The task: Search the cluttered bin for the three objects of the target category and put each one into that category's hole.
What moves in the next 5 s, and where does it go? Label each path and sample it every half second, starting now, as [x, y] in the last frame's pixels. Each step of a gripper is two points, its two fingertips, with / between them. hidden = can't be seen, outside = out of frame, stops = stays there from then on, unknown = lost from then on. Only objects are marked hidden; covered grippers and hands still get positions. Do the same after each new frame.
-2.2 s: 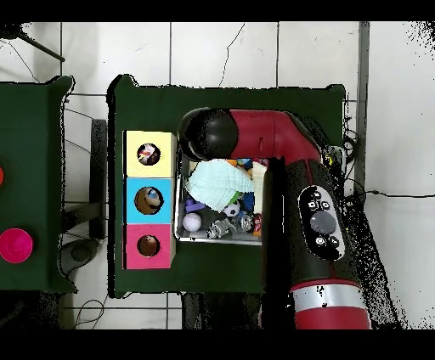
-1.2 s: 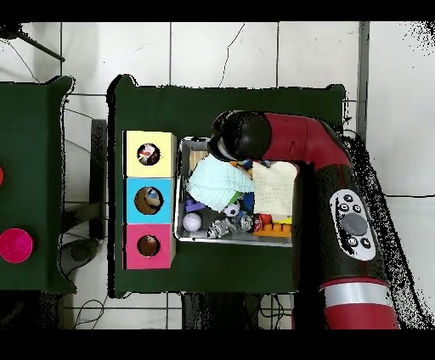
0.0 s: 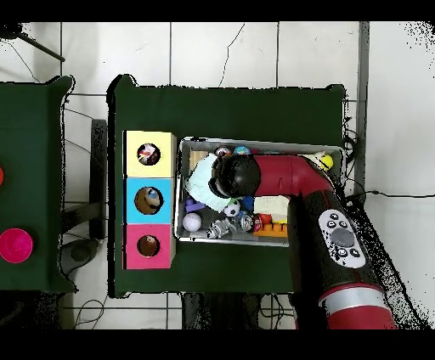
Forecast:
light blue cloth: [218, 183] [217, 183] [211, 184] [209, 185] [205, 184] [202, 179] [202, 170] [217, 162] [241, 156] [252, 154] [256, 154]
green spiky ball: [226, 192] hidden hidden hidden hidden hidden [209, 183] stops
gripper: [228, 165]/[239, 173] [222, 175]/[233, 183] [219, 177]/[227, 182] [219, 179]/[219, 179] [206, 178]/[206, 178] [202, 180]/[202, 180] [208, 161]/[208, 161] [228, 150]/[228, 150] [251, 145]/[251, 145] [265, 146]/[265, 146] [274, 147]/[274, 147]

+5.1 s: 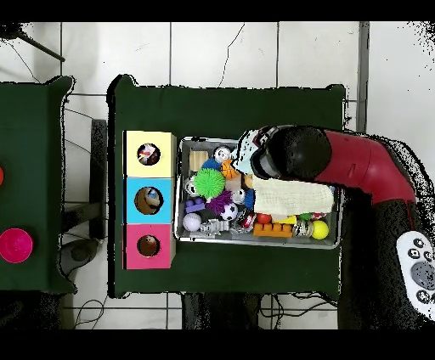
gripper: [274, 147]/[274, 147] [276, 147]/[276, 147] [276, 150]/[276, 150] [267, 144]/[278, 154] [266, 141]/[277, 151] [247, 145]/[259, 154] [208, 156]/[221, 163] [204, 164]/[216, 171] [203, 166]/[214, 173] [200, 173]/[212, 179] [201, 172]/[209, 176]

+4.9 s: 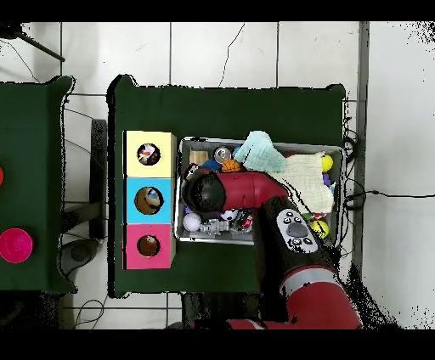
green spiky ball: hidden [209, 185] hidden hidden hidden [228, 185] [235, 185] [235, 184] [234, 183] [236, 179] [235, 180]
gripper: [199, 170]/[210, 176] [209, 178]/[209, 178] [211, 177]/[211, 177] [212, 182]/[212, 182] [222, 187]/[222, 187] [242, 178]/[242, 178] [246, 177]/[246, 177] [242, 183]/[242, 183] [240, 174]/[240, 174] [245, 177]/[245, 177] [243, 180]/[243, 180]

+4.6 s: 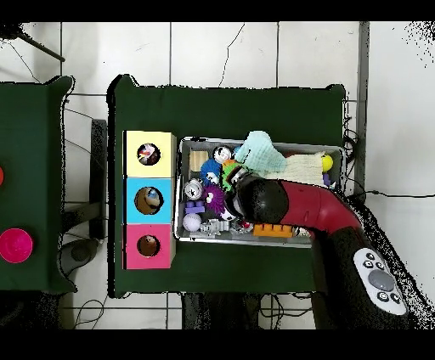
green spiky ball: [237, 179] [235, 180] [213, 183] hidden hidden hidden [197, 194] stops
gripper: [245, 179]/[245, 179] [241, 180]/[241, 180] [214, 179]/[214, 179] [180, 179]/[193, 185] [183, 176]/[195, 183] [189, 174]/[202, 181] [209, 173]/[221, 182] [241, 166]/[252, 176] [265, 149]/[275, 159] [270, 134]/[280, 143] [270, 135]/[280, 143]

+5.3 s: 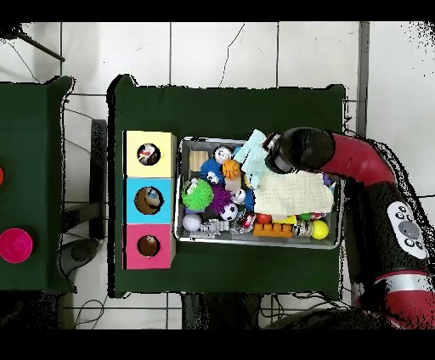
cream cloth: [294, 186] [294, 186] [294, 186] [294, 186] [294, 186] [294, 186] [293, 186] [286, 184] [268, 177] hidden hidden
gripper: [270, 149]/[280, 157] [285, 164]/[295, 172] [305, 160]/[315, 166] [302, 153]/[312, 159] [301, 153]/[311, 159] [306, 154]/[306, 154] [305, 154]/[305, 154] [291, 152]/[291, 152] [265, 149]/[265, 149] [243, 161]/[243, 161] [210, 175]/[210, 175]

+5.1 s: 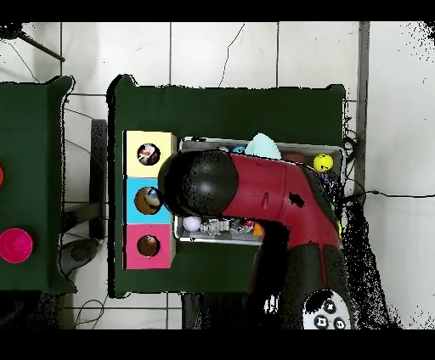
gripper: [209, 175]/[209, 175] [214, 177]/[214, 177] [219, 168]/[221, 169] [216, 168]/[229, 177] [225, 165]/[237, 174] [252, 156]/[262, 166] [268, 151]/[278, 161] [277, 147]/[286, 157] [287, 153]/[296, 163] [306, 159]/[315, 169] [324, 167]/[334, 176]

